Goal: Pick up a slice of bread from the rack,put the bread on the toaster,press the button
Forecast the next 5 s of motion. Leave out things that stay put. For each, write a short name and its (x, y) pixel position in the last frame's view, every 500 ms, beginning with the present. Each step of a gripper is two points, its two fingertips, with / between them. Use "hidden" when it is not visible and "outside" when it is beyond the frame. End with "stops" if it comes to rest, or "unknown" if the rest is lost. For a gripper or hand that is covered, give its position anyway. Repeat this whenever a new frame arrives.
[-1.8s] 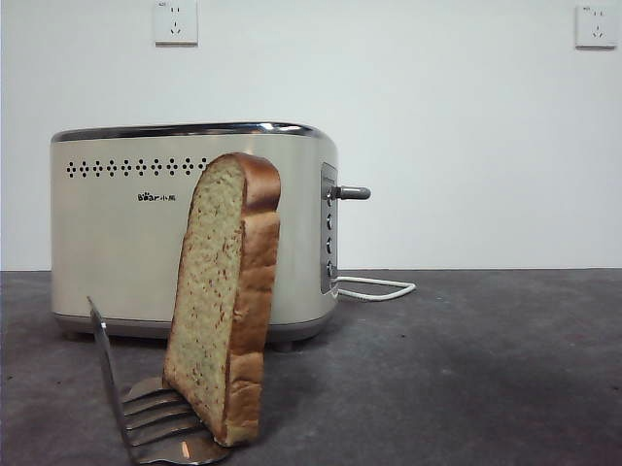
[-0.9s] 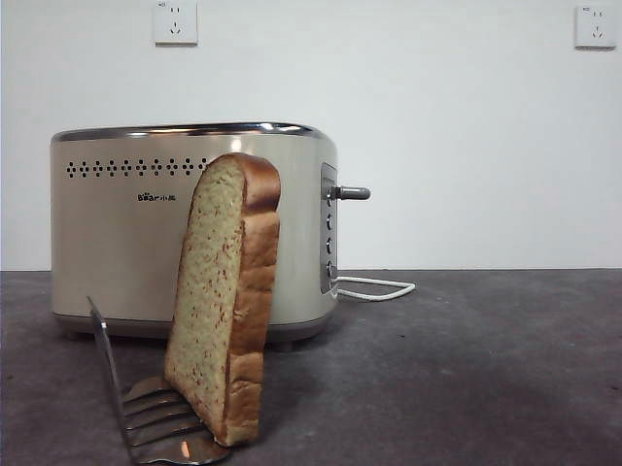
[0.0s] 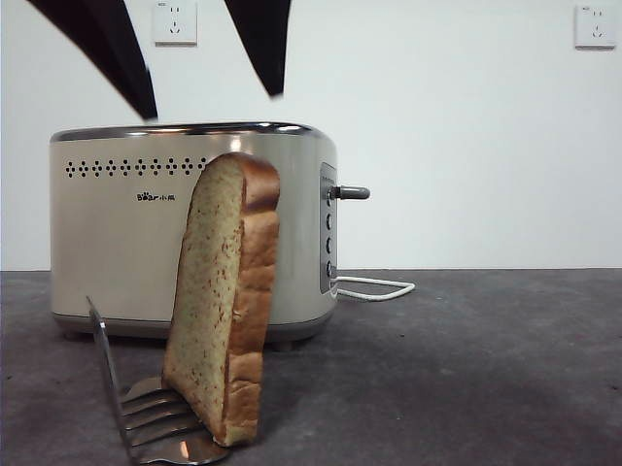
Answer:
slice of bread: (223, 299) (221, 298) (214, 284) (189, 184) (174, 36) (186, 0) (194, 0) (187, 6) (187, 32) (187, 49) (172, 57)
left gripper: (151, 118)/(276, 95) (180, 165)/(249, 151) (196, 190)/(219, 184) (165, 147)/(187, 140) outside outside outside outside outside outside (148, 8)/(155, 5)

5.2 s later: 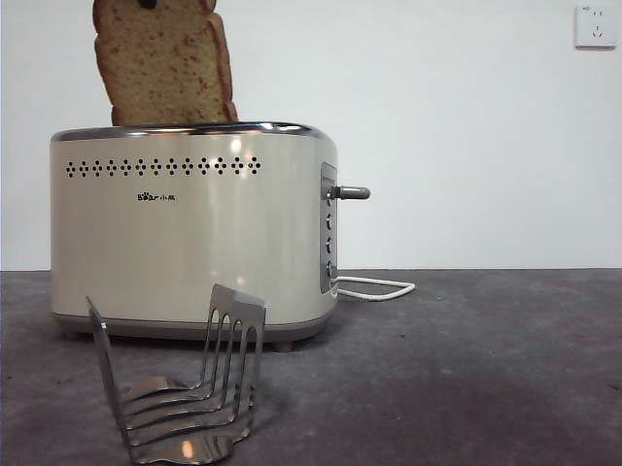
slice of bread: (163, 61) (177, 81) (193, 128) (187, 144) (187, 144) (187, 144) (187, 144) (187, 144) (187, 180) (187, 197) hidden
grey toaster lever: (352, 193) (352, 193) (352, 193) (352, 195) (352, 195) (352, 195) (352, 195) (352, 196) (352, 233) (352, 253) (352, 256)
left gripper: (148, 8)/(155, 5) (161, 39)/(168, 36) (185, 85)/(191, 81) (176, 84)/(190, 63) outside outside outside outside outside outside outside
right gripper: outside outside outside outside outside (515, 60)/(518, 66) (409, 111)/(412, 116) (362, 169)/(365, 173) (349, 222)/(352, 225) (347, 241)/(351, 246) (348, 244)/(352, 249)

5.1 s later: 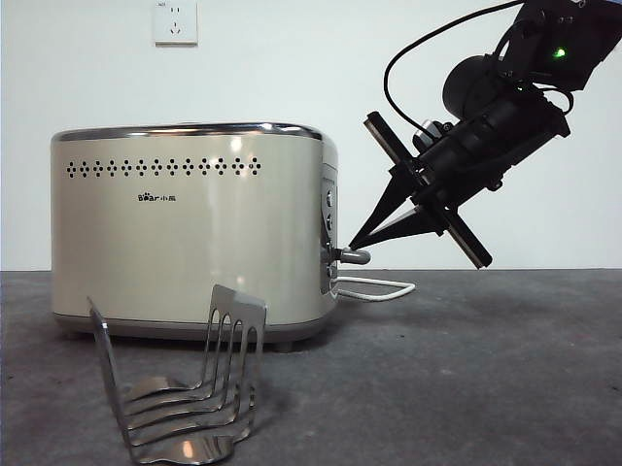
grey toaster lever: (352, 256) (352, 254) (352, 199) stops
right gripper: (349, 245)/(352, 249) (350, 242)/(354, 247) (363, 183)/(366, 187) (420, 8)/(424, 13) outside outside outside outside outside outside outside

